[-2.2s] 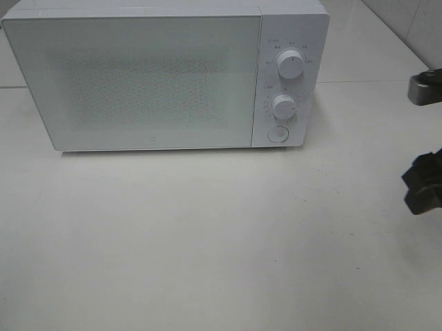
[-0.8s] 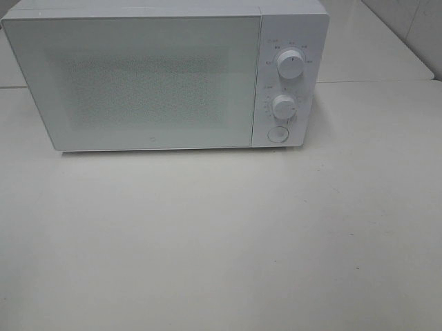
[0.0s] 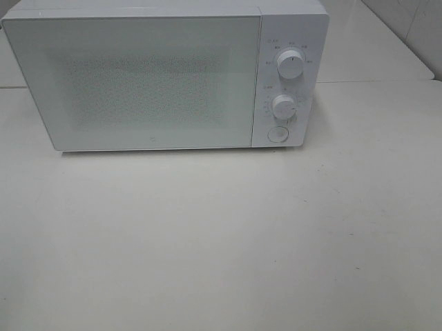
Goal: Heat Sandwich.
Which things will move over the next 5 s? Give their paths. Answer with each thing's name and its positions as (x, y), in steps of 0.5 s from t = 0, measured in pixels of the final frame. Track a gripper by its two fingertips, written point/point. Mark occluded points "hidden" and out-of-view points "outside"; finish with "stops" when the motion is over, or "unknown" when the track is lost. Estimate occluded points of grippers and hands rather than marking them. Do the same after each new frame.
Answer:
black robot gripper: outside outside outside outside outside (424, 41)/(428, 39) (350, 67)/(356, 64) (308, 108)/(314, 106) (299, 139)/(305, 137) (293, 148)/(298, 146) (286, 140)/(292, 139)

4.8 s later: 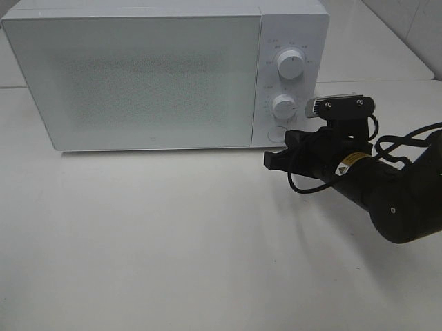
white microwave door: (143, 84) (143, 84) (143, 84) (143, 84) (143, 84) (143, 84) (143, 84) (142, 91) (108, 132) (84, 152) (83, 152)
black robot gripper: (287, 137)/(292, 137) (286, 143)/(292, 142) (283, 137)/(289, 136) (278, 135)/(284, 134) (277, 134)/(282, 136) (277, 132)/(281, 137) (276, 132)/(279, 137) stops

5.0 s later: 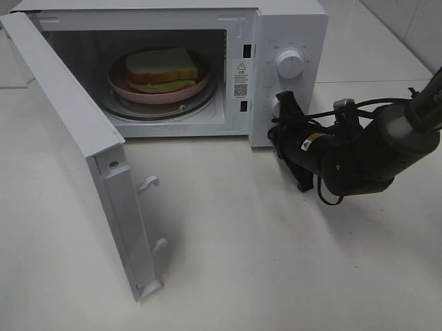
black robot gripper: (273, 132)/(276, 136) (277, 129)/(280, 133) (296, 125)/(300, 130) (308, 157)/(311, 162) (309, 153)/(312, 158) (325, 137)/(332, 140) (353, 105)/(369, 108) (323, 123)/(332, 133) (293, 141)/(294, 158) (247, 141)/(243, 175) (205, 111)/(205, 150)

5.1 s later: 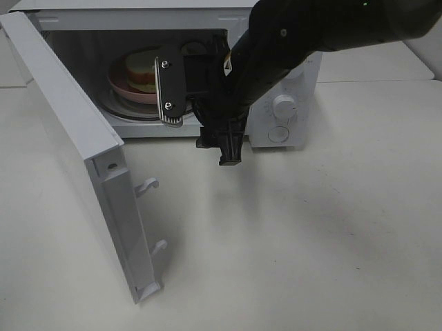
black robot gripper: (197, 103)/(198, 143) (192, 98)/(194, 139) (188, 93)/(191, 134) (180, 86)/(182, 126) (170, 81)/(169, 120) (166, 80)/(162, 120) (165, 74)/(158, 112) (167, 69)/(158, 104) (171, 70)/(163, 105) stops

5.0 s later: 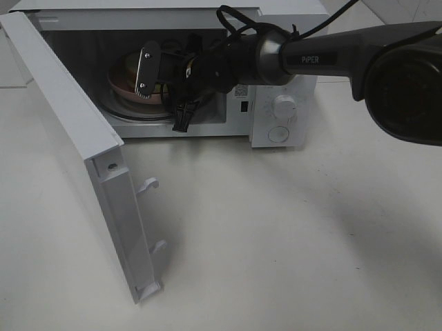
pink plate: (159, 78) (159, 78) (159, 76) (165, 66) (168, 64) (167, 69) (163, 65) (152, 74) (143, 76) (134, 86) (143, 98)
sandwich: (161, 70) (161, 70) (161, 68) (172, 60) (178, 59) (178, 65) (175, 59) (162, 70) (153, 72) (143, 82) (151, 94)
black robot gripper: (173, 73)/(165, 105) (170, 81)/(164, 104) (168, 89)/(164, 102) (167, 92)/(166, 101) (171, 94)/(171, 102) (176, 97)/(177, 105) (177, 93)/(178, 101) (174, 99)/(177, 107) (171, 98)/(175, 105) (166, 104)/(170, 112) (175, 114)/(179, 122)

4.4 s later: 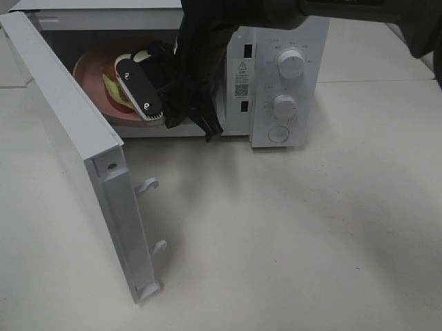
pink plate: (132, 83) (141, 95) (150, 107) (159, 119) (181, 143) (197, 164) (228, 182) (271, 197) (334, 204) (409, 211) (441, 197)
sandwich: (142, 80) (149, 91) (157, 103) (165, 114) (185, 138) (203, 158) (238, 174) (282, 188) (346, 195) (412, 203) hidden
black robot gripper: (164, 102)/(168, 110) (173, 112)/(177, 120) (181, 122)/(186, 130) (190, 132)/(194, 140) (215, 157)/(220, 165) (241, 179)/(246, 188) (283, 200)/(288, 209) (334, 218)/(339, 229) (364, 243)/(364, 255) (404, 233)/(397, 243) (434, 205)/(429, 215)

